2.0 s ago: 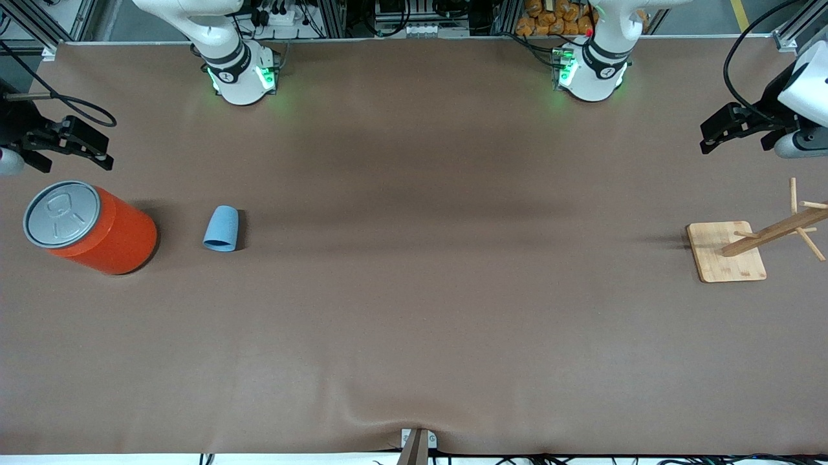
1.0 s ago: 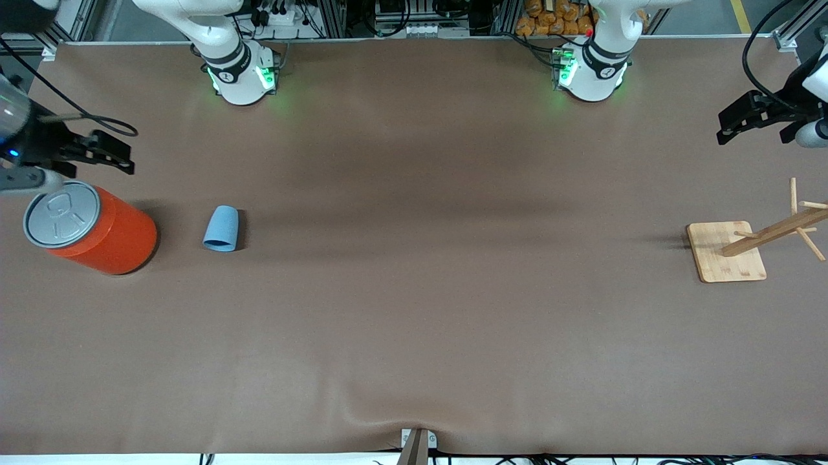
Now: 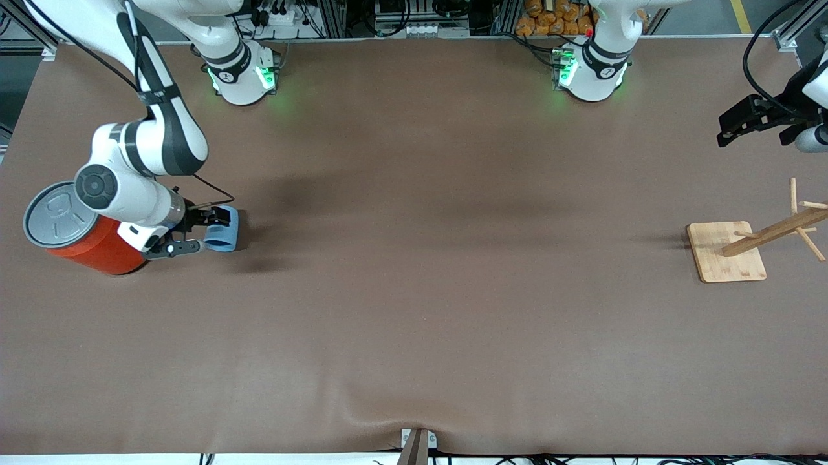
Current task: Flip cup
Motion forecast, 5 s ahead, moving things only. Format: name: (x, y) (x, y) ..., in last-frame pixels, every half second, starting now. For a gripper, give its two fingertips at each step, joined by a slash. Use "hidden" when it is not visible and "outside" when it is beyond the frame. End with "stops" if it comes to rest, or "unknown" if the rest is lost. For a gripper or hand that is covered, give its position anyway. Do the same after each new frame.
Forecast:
blue cup: (222, 229) (222, 229) (221, 229) (244, 236) (281, 240) hidden (439, 205) stops
robot's left gripper: (721, 143)/(778, 141) (721, 143)/(778, 141) (725, 144)/(782, 141) (724, 144)/(781, 141) (719, 146)/(775, 144) (717, 148)/(773, 146) (721, 148)/(776, 146) (719, 151)/(774, 148) (715, 155)/(769, 153) (679, 177)/(725, 177) (638, 208)/(670, 206)
robot's right gripper: (189, 228)/(224, 223) (195, 237)/(228, 233) (197, 240)/(226, 237) (219, 248)/(248, 240) (332, 252)/(359, 233) (426, 231)/(442, 207) (446, 217)/(452, 193) (448, 220)/(450, 196) (451, 224)/(453, 196) (451, 224)/(452, 196) (446, 212)/(449, 183)

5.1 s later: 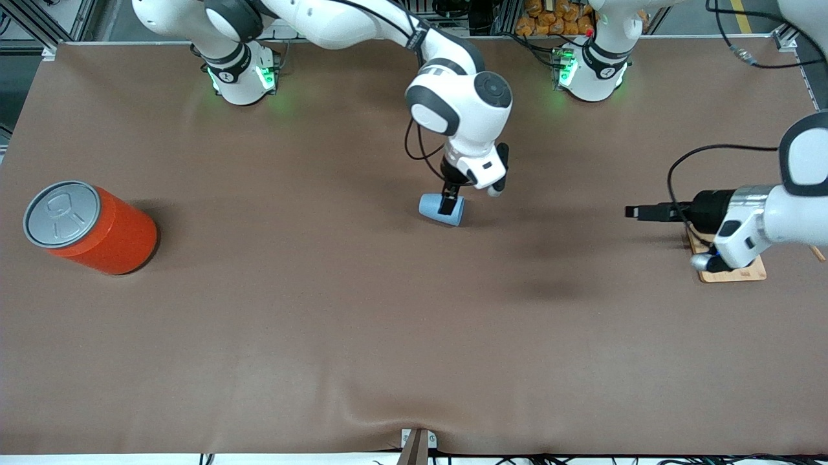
blue cup: (441, 208) (441, 208) (441, 208) (441, 208) (441, 208) (441, 208) (441, 208) (441, 208) (441, 208) (443, 210) (454, 221)
robot's left gripper: (626, 212)/(655, 210) (573, 221)/(598, 219) (534, 217)/(552, 215) (513, 212)/(527, 212) (488, 205)/(500, 210) (472, 201)/(483, 206) (463, 203)/(473, 208) (451, 201)/(461, 206) (444, 203)/(449, 205) (446, 206)/(446, 206) (457, 219)/(458, 219)
robot's right gripper: (441, 213)/(447, 183) (341, 257)/(366, 224) (207, 280)/(245, 253) (136, 276)/(181, 260) (80, 214)/(131, 220) (55, 144)/(108, 152) (55, 161)/(105, 171) (53, 171)/(103, 177) (47, 173)/(97, 177) stops

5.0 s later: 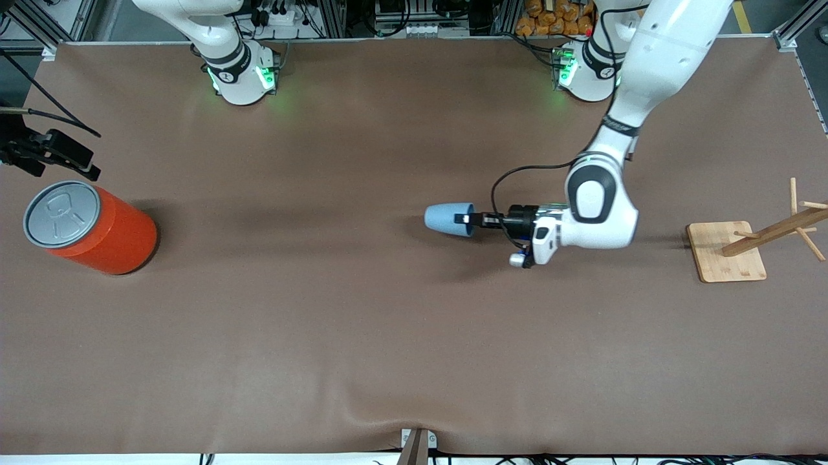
blue cup: (449, 220) (536, 238) (634, 256) (666, 265) (650, 266) (644, 269) stops
robot's left gripper: (453, 218)/(454, 218) (528, 235)/(529, 235) (634, 256)/(636, 256) (653, 267)/(655, 267) (640, 265)/(642, 265) (633, 268)/(635, 268) (627, 275)/(649, 274) (656, 263)/(696, 261) (691, 221)/(739, 219) (707, 184)/(758, 184) (704, 163)/(758, 163)

